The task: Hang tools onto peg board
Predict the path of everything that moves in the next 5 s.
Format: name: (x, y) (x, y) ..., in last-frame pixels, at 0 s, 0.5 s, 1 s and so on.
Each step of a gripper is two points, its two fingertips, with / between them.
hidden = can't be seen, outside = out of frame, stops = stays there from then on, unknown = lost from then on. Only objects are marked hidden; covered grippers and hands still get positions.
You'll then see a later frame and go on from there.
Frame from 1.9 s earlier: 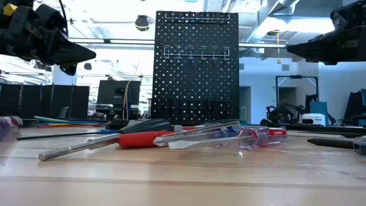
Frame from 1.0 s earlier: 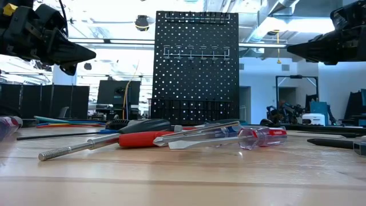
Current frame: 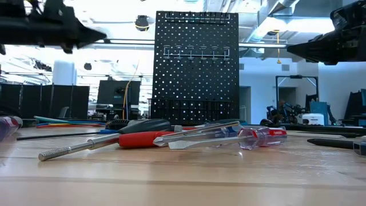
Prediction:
robot's left gripper: (108, 40)/(108, 40) (131, 63)/(131, 63) (164, 65)/(165, 65) (198, 78)/(196, 79) (179, 80)/(175, 82) (137, 80)/(132, 81) (116, 102)/(110, 104) (121, 99)/(112, 101) (115, 109)/(107, 111) (118, 130)/(108, 134) (123, 123)/(115, 125)

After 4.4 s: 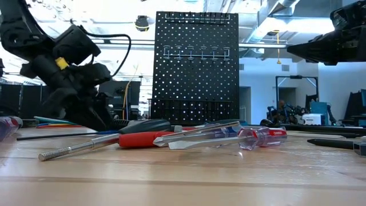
black-handled screwdriver: (137, 126) (140, 126) (143, 127) (146, 127) (152, 107) (157, 88) (162, 73) (162, 79) (163, 86) (164, 89) (165, 89)
robot's left gripper: (115, 129)/(106, 133) (123, 123)/(115, 126) (122, 123)/(118, 124) (128, 126)/(123, 128) (128, 124)/(125, 125) (133, 86)/(132, 88) (141, 68)/(140, 70) (142, 69)/(141, 70) (141, 85)/(140, 87) (144, 83)/(144, 84) (145, 82)/(144, 84)
robot's right gripper: (288, 57)/(287, 57) (288, 57)/(287, 57) (288, 57)/(287, 57) (288, 57)/(287, 57) (288, 57)/(287, 57) (288, 57)/(287, 57) (293, 27)/(292, 29) (234, 31)/(232, 35) (161, 67)/(162, 67) (158, 86)/(161, 83) (154, 95)/(156, 93)

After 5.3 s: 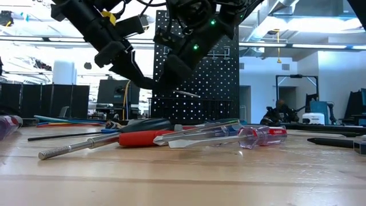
black-handled screwdriver: (165, 89) (170, 51) (176, 12) (176, 12) (175, 21) (172, 37) (174, 43) (190, 33) (229, 6) (228, 19) (228, 20)
robot's left gripper: (145, 82)/(144, 85) (146, 85)/(145, 90) (175, 44)/(176, 43) (190, 35)/(192, 33) (189, 36)/(190, 36) (174, 60)/(174, 60) (173, 65)/(173, 65) (167, 76)/(167, 76) (159, 86)/(159, 88) stops
robot's right gripper: (154, 94)/(155, 93) (174, 62)/(175, 63) outside (174, 2)/(174, 5) (172, 11)/(172, 13) (173, 10)/(174, 19) (164, 23)/(166, 28) (184, 19)/(187, 21) outside (225, 12)/(229, 14) (225, 11)/(229, 12)

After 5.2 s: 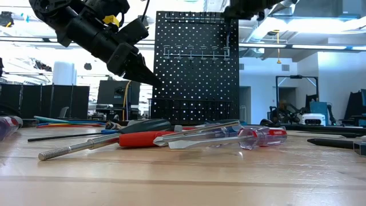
black-handled screwdriver: (228, 26) (226, 43) stops
clear and blue screwdriver: (290, 133) (290, 133) (290, 133) (290, 133) (290, 133) (290, 133) (290, 133) (288, 133) (287, 132) (262, 92) (233, 20)
robot's right gripper: (223, 19)/(227, 20) (219, 35)/(222, 36) (219, 34)/(227, 36) (226, 15)/(232, 18) (257, 85)/(255, 86) (291, 115)/(290, 118) (256, 123)/(261, 126) (244, 148)/(249, 146) (246, 149)/(249, 148) (231, 87)/(234, 88) outside/(225, 3)

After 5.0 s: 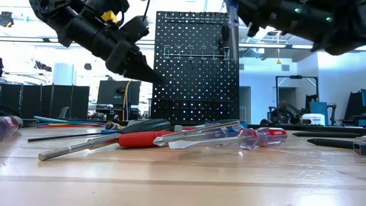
clear and blue screwdriver: (233, 20) (218, 13) (212, 10) (211, 12) (210, 17) (210, 37) (190, 11) (182, 9) (173, 6) stops
robot's left gripper: (163, 83)/(162, 84) (198, 54)/(200, 54) (215, 41)/(216, 39) (215, 41)/(215, 41) (214, 47)/(214, 47) (204, 74)/(204, 74) (186, 46)/(186, 46) (176, 8)/(176, 8) (173, 28)/(173, 28) (174, 32)/(174, 32) (172, 33)/(172, 33)
robot's right gripper: outside/(225, 3) outside outside outside outside/(200, 3) outside/(212, 7) outside/(222, 9) (216, 10)/(218, 19) (216, 13)/(218, 22) (216, 16)/(218, 24) (216, 16)/(218, 24)

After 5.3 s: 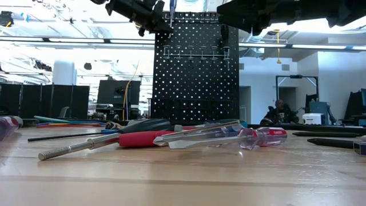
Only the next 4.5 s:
gray and black bit driver: (174, 128) (174, 128) (174, 128) (174, 128) (174, 128) (174, 128) (174, 128) (174, 128) (165, 95) (161, 93)
red-handled screwdriver: (190, 129) (190, 129) (190, 129) (190, 129) (190, 129) (190, 129) (190, 129) (190, 129) (190, 110) (189, 128)
robot's left gripper: (171, 35)/(172, 34) (165, 40)/(168, 38) (149, 47)/(150, 45) (141, 70)/(138, 69) (140, 79)/(135, 78) (136, 81)/(127, 80) (139, 120)/(124, 122) (145, 134)/(137, 136) (135, 93)/(131, 94) (131, 87)/(127, 88)
robot's right gripper: (216, 16)/(218, 24) (216, 16)/(218, 24) (216, 18)/(218, 26) (216, 21)/(218, 29) (216, 21)/(218, 29) (215, 23)/(217, 32) (215, 25)/(217, 33) (215, 25)/(217, 33) (199, 55)/(202, 59) (169, 97)/(174, 95)

